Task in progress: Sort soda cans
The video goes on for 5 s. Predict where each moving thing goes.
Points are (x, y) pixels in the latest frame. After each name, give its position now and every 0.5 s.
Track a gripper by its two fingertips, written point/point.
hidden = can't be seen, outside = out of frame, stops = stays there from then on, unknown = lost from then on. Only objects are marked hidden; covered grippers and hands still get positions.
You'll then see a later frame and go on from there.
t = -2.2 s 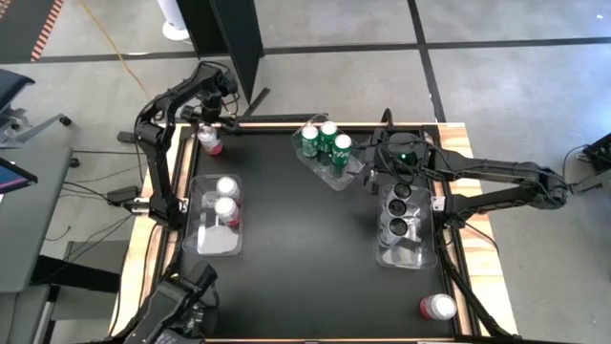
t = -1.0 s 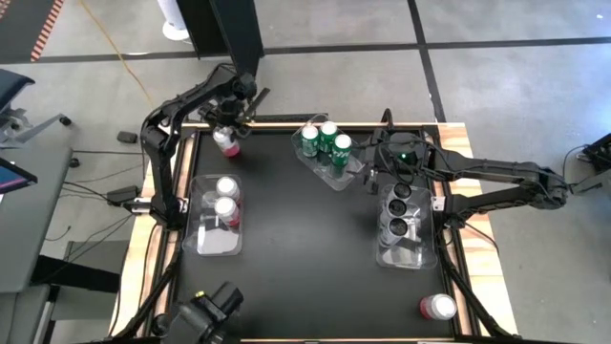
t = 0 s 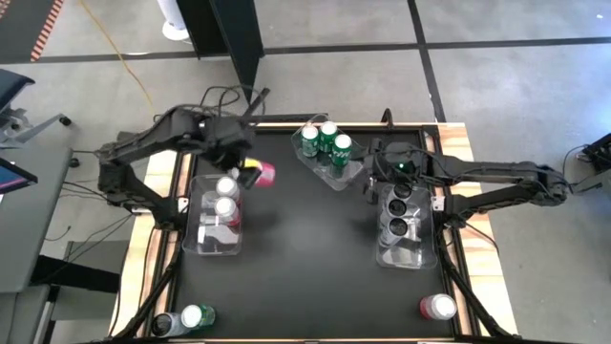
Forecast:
red and white soda can: (255, 173) (245, 231) (216, 270) (219, 246) (215, 237) (215, 231) (226, 235) (229, 235) stops
left gripper: (252, 163)/(250, 184) (249, 221)/(239, 243) (225, 263)/(209, 278) (226, 236)/(216, 254) (222, 228)/(215, 247) (221, 222)/(216, 242) (231, 225)/(226, 245) (234, 225)/(228, 245) (239, 222)/(232, 246) (246, 208)/(238, 239) (270, 183)/(264, 217)
right gripper: (351, 158)/(346, 184) (343, 179)/(342, 205) (341, 188)/(341, 216) (340, 193)/(341, 221) (338, 195)/(339, 222) (337, 196)/(338, 223) (336, 198)/(338, 225) (336, 201)/(339, 228) (336, 201)/(339, 228) (338, 201)/(340, 228) (341, 198)/(342, 226)

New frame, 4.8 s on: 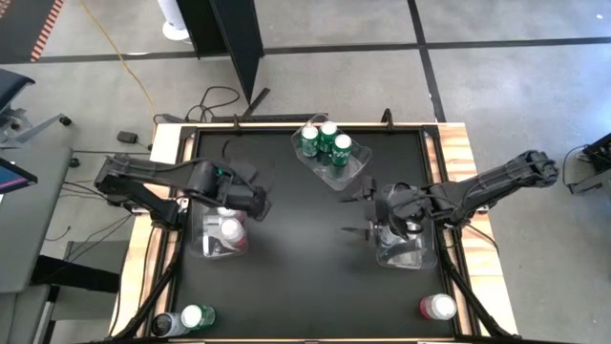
left gripper: (253, 193)/(246, 227) (299, 177)/(297, 208) (331, 173)/(337, 200) (330, 174)/(337, 201) (316, 187)/(320, 211) (302, 200)/(302, 222) (306, 212)/(306, 233) (315, 224)/(314, 245) (323, 233)/(321, 255) stops
right gripper: (339, 201)/(341, 228) (345, 195)/(343, 222) (351, 192)/(345, 219) (360, 199)/(353, 226) (374, 214)/(367, 241) (389, 229)/(381, 257) (402, 250)/(395, 278) (416, 273)/(409, 301) (427, 291)/(420, 319) stops

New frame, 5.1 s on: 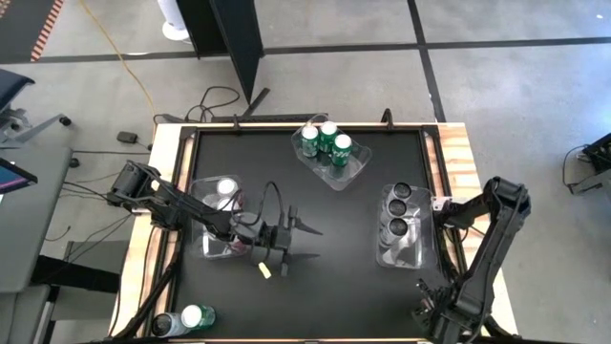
red and white soda can: hidden hidden hidden hidden (372, 279) (356, 264) (327, 239) (316, 236) (314, 234) (311, 232) (304, 225)
left gripper: (324, 234)/(321, 255) (324, 235)/(321, 255) (324, 235)/(321, 255) (324, 235)/(321, 255) (323, 236)/(320, 257) (322, 233)/(318, 255) (321, 226)/(316, 251) (320, 223)/(315, 248) (318, 221)/(314, 246) (317, 219)/(314, 244) (309, 213)/(308, 237)
right gripper: (429, 295)/(425, 319) (429, 296)/(426, 318) (430, 296)/(426, 318) (416, 295)/(415, 317) (380, 279)/(385, 300) (347, 254)/(355, 275) (323, 228)/(329, 250) (312, 226)/(318, 247) (310, 223)/(316, 246) (308, 221)/(313, 245) (310, 215)/(314, 242)

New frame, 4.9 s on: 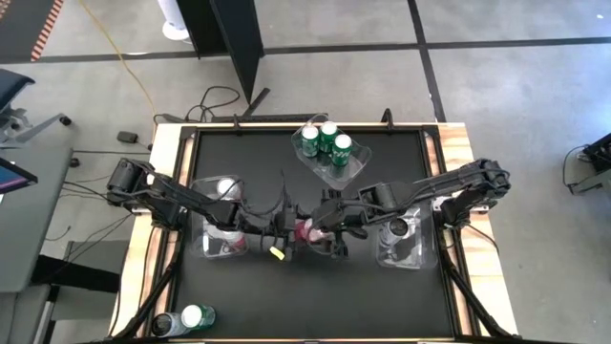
red and white soda can: (309, 230) (281, 204) (256, 197) (231, 196) (223, 208) (225, 229) (224, 233) (223, 236) (221, 241) (219, 249) (217, 252)
left gripper: (316, 218)/(313, 242) (279, 196)/(288, 218) (251, 191)/(263, 211) (224, 192)/(240, 209) (219, 203)/(230, 222) (227, 220)/(230, 245) (227, 223)/(227, 249) (228, 225)/(226, 251) (227, 230)/(221, 256) (227, 236)/(217, 261) (226, 239)/(215, 263)
right gripper: (306, 219)/(311, 244) (324, 202)/(326, 233) (306, 205)/(307, 233) (279, 214)/(280, 236) (265, 223)/(265, 237) (259, 233)/(259, 238) (258, 239)/(259, 241) (255, 240)/(256, 242) (252, 233)/(252, 236) (248, 229)/(249, 232) (244, 230)/(245, 233)

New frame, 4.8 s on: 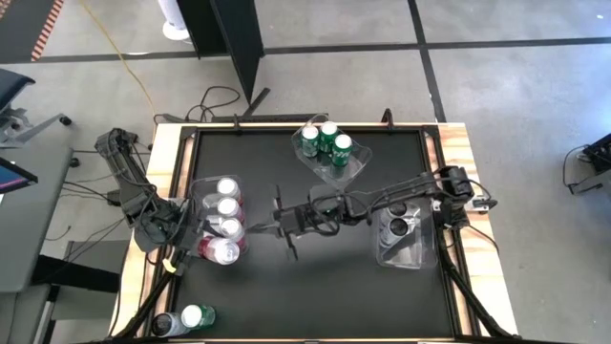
red and white soda can: (218, 250) (217, 253) (221, 239) (222, 214) (221, 196) (229, 216) (224, 218) (219, 220) (214, 222) stops
left gripper: (226, 238)/(216, 262) (226, 242)/(214, 265) (227, 228)/(222, 252) (222, 203)/(227, 227) (214, 192)/(230, 208) (220, 209)/(234, 229) (220, 209)/(229, 232) (220, 209)/(225, 234) (220, 208)/(221, 236) (221, 212)/(221, 239) (221, 213)/(221, 240)
right gripper: (245, 229)/(246, 232) (242, 230)/(243, 233) (240, 235)/(241, 238) (243, 236)/(243, 239) (243, 213)/(244, 216) (254, 226)/(255, 228) (249, 233)/(254, 239) (245, 241)/(252, 250) (241, 249)/(251, 261) (239, 239)/(249, 247) (240, 235)/(248, 238)

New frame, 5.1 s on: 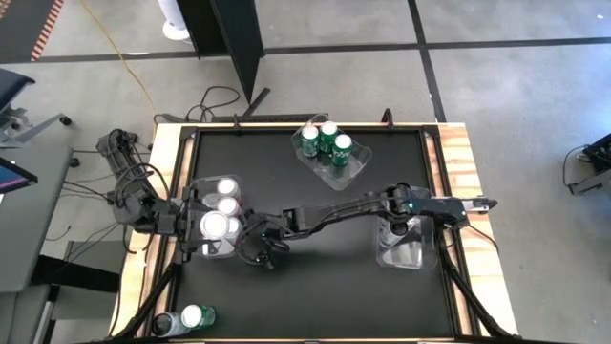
red and white soda can: (232, 233) (234, 233) (236, 235) (238, 236) (241, 239) (245, 243) (249, 246) (254, 249) (265, 253) (268, 251) (273, 255)
clear plastic bin: (218, 218) (220, 217) (221, 218) (223, 220) (226, 225) (229, 227) (234, 231) (242, 233) (257, 230) (260, 229) (265, 233)
red and white soda can: (229, 192) (233, 192) (235, 193) (238, 195) (241, 199) (243, 201) (247, 204) (256, 207) (280, 211) stops
red and white soda can: (230, 212) (233, 211) (235, 213) (237, 215) (241, 219) (243, 222) (248, 225) (255, 228) (273, 231) (275, 230) (279, 233)
right gripper: (241, 234)/(247, 237) (243, 234)/(248, 236) (245, 235)/(250, 237) (246, 236)/(251, 238) (249, 240)/(254, 242) (254, 244)/(259, 246) (258, 247)/(262, 249) (263, 252)/(268, 254) (271, 257)/(276, 259) (275, 256)/(279, 258) (281, 259)/(285, 261)

